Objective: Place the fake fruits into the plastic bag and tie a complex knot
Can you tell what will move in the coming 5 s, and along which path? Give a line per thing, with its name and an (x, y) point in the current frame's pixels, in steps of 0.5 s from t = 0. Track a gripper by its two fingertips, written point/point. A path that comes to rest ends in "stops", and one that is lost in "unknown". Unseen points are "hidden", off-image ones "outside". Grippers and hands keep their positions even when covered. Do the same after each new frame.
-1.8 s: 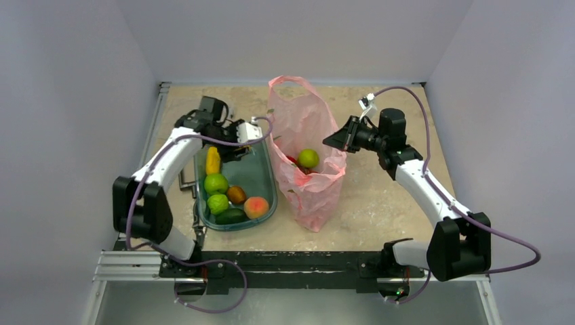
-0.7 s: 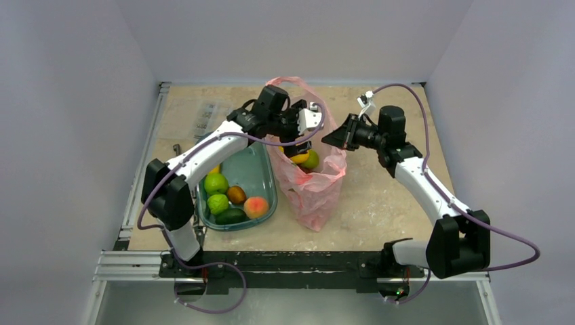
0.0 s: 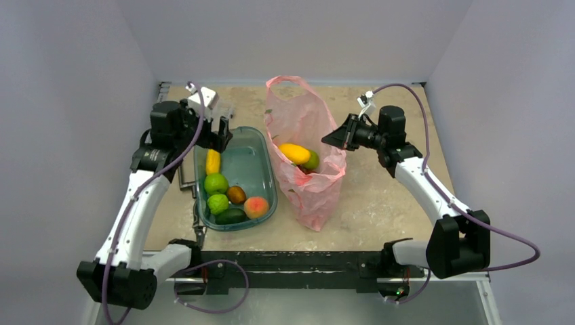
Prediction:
pink plastic bag: (307, 154) (307, 154) (307, 154) (307, 154) (307, 154) (307, 154) (318, 160) (347, 154) (356, 152) (356, 156) (357, 151)
yellow mango: (295, 154) (295, 154) (295, 154) (295, 154) (295, 154) (296, 154) (304, 153) (335, 151) (345, 150) stops
yellow corn-like fruit: (213, 162) (213, 162) (215, 162) (229, 162) (255, 143) hidden hidden (292, 136) (293, 138) (296, 143) (286, 118)
green pear: (309, 160) (309, 160) (309, 160) (309, 160) (309, 160) (310, 160) (316, 157) (345, 156) (355, 155) stops
red berry cluster: (300, 167) (300, 167) (300, 167) (300, 167) (300, 167) (302, 168) hidden hidden hidden (332, 156) hidden
robot's left gripper: (208, 123)/(232, 134) (207, 161)/(223, 160) (209, 166)/(224, 164) (225, 162)/(236, 162) (250, 100)/(258, 107) (296, 125)/(302, 138) (229, 86)/(246, 93) (263, 109)/(280, 116) (286, 122)/(292, 141) (291, 136)/(291, 151) (280, 124)/(283, 131)
robot's right gripper: (323, 139)/(323, 139) (323, 140)/(323, 140) (323, 140)/(323, 140) (323, 140)/(323, 140) (323, 140)/(323, 140) (323, 142)/(323, 142) (344, 133)/(344, 133) (387, 133)/(387, 133) stops

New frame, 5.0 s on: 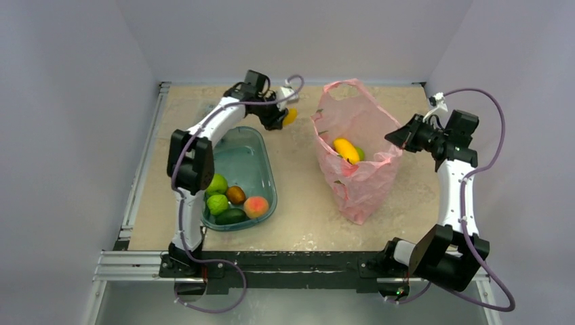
pink plastic bag: (357, 151) (355, 150) (355, 150) (350, 152) (348, 154) (343, 159) (318, 159) (314, 160) (314, 161) (314, 167) (313, 175)
yellow mango: (346, 151) (346, 151) (347, 154) hidden hidden hidden hidden hidden hidden hidden (305, 172)
yellow corn-like fruit: (286, 118) (335, 92) (357, 139) (347, 149) (343, 150) (331, 155) (313, 160) (310, 161) stops
green pear: (356, 156) (356, 156) (356, 156) (354, 155) hidden hidden hidden hidden (291, 166) stops
red berry cluster: hidden hidden hidden (332, 156) (331, 156) hidden hidden hidden hidden hidden (322, 178)
robot's left gripper: (278, 119)/(282, 126) (329, 87)/(331, 100) (349, 134)/(350, 148) (338, 91)/(347, 118) (311, 85)/(324, 107) (312, 118)/(312, 118) (283, 130)/(283, 130) (274, 128)/(274, 128) (268, 140)/(269, 140) (255, 108)/(265, 141) (333, 134)/(330, 154)
robot's right gripper: (386, 136)/(386, 136) (376, 134)/(376, 134) (376, 134)/(376, 134) (376, 136)/(376, 136) (376, 135)/(376, 135) (361, 130)/(361, 130) (339, 103)/(349, 102) (366, 131)/(384, 122) (360, 132)/(361, 131) (350, 142)/(350, 142) (353, 171)/(353, 171)

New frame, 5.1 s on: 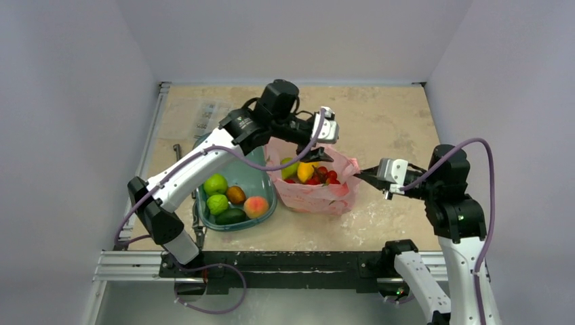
pink plastic bag: (313, 176) (313, 175) (312, 175) (310, 175) (310, 173) (313, 178) (316, 176) (309, 172) (307, 174) (304, 175) (300, 175)
robot's left gripper: (337, 140)/(334, 159) (352, 155)/(349, 163) (352, 145)/(352, 145) (354, 140)/(354, 140) (332, 115)/(335, 144) (295, 135)/(296, 137) (266, 161)/(267, 164) (316, 102)/(325, 132) (339, 130)/(348, 144) (334, 139)/(334, 139) (335, 139)/(335, 139)
robot's right gripper: (353, 172)/(353, 172) (351, 171)/(351, 171) (345, 177)/(356, 145) (330, 168)/(335, 151) (330, 163)/(330, 163) (333, 167)/(333, 167) (340, 162)/(340, 162) (339, 159)/(339, 159) (332, 160)/(332, 160) (321, 170)/(333, 147) (304, 154)/(308, 146)

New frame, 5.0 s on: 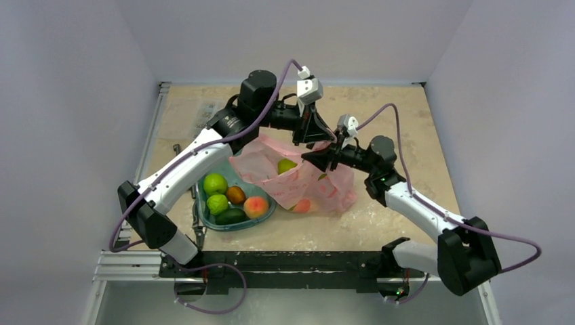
pink plastic bag: (299, 175) (299, 174) (307, 178) (317, 179) (318, 181) (316, 178) (316, 177) (319, 170) (323, 171) stops
robot's left gripper: (335, 137)/(335, 137) (326, 128)/(326, 128) (298, 135)/(300, 167) (311, 169)/(311, 169) (310, 167)/(309, 191) (246, 128)/(262, 158) (264, 181)/(271, 200) (286, 161)/(286, 161) (288, 157)/(288, 157) (285, 173)/(285, 173) (289, 166)/(289, 166)
robot's right gripper: (302, 155)/(305, 148) (304, 158)/(304, 158) (309, 162)/(309, 162) (319, 156)/(319, 156) (321, 164)/(321, 164) (322, 161)/(322, 161) (323, 161)/(323, 161) (325, 156)/(325, 156) (328, 144)/(328, 144) (324, 159)/(334, 149) (309, 162)/(317, 132)

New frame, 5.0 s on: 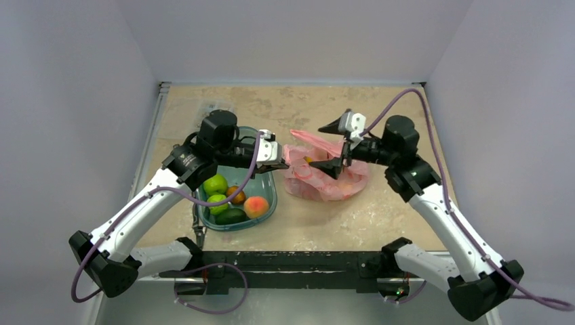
robot's left gripper: (289, 166)/(289, 166) (290, 163)/(290, 163) (287, 149)/(287, 149) (275, 114)/(281, 137) (270, 139)/(277, 156) (295, 150)/(295, 153) (291, 153)/(291, 153) (292, 155)/(292, 155) stops
robot's right gripper: (310, 162)/(318, 132) (278, 178)/(280, 157) (286, 169)/(286, 168) (286, 170)/(286, 170) (286, 165)/(286, 165) (286, 166)/(286, 166) (307, 157)/(317, 137) (322, 163)/(333, 143) (324, 152)/(327, 128) (322, 160)/(322, 140) (322, 167)/(321, 154)

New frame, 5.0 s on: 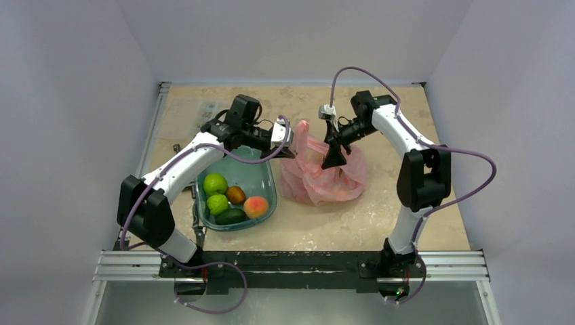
robot's left gripper: (295, 157)/(295, 157) (297, 149)/(297, 149) (305, 158)/(305, 158) (307, 161)/(307, 161) (308, 157)/(308, 157) (311, 152)/(309, 156) (312, 147)/(312, 155) (318, 148)/(318, 148) (319, 157)/(319, 157) (320, 149)/(320, 149) (286, 110)/(293, 129)
robot's right gripper: (322, 167)/(321, 154) (325, 159)/(325, 159) (325, 151)/(325, 151) (322, 173)/(328, 158) (318, 161)/(325, 148) (322, 152)/(322, 152) (323, 152)/(323, 152) (320, 163)/(324, 155) (318, 160)/(323, 151) (321, 155)/(322, 153) (323, 153)/(323, 153)

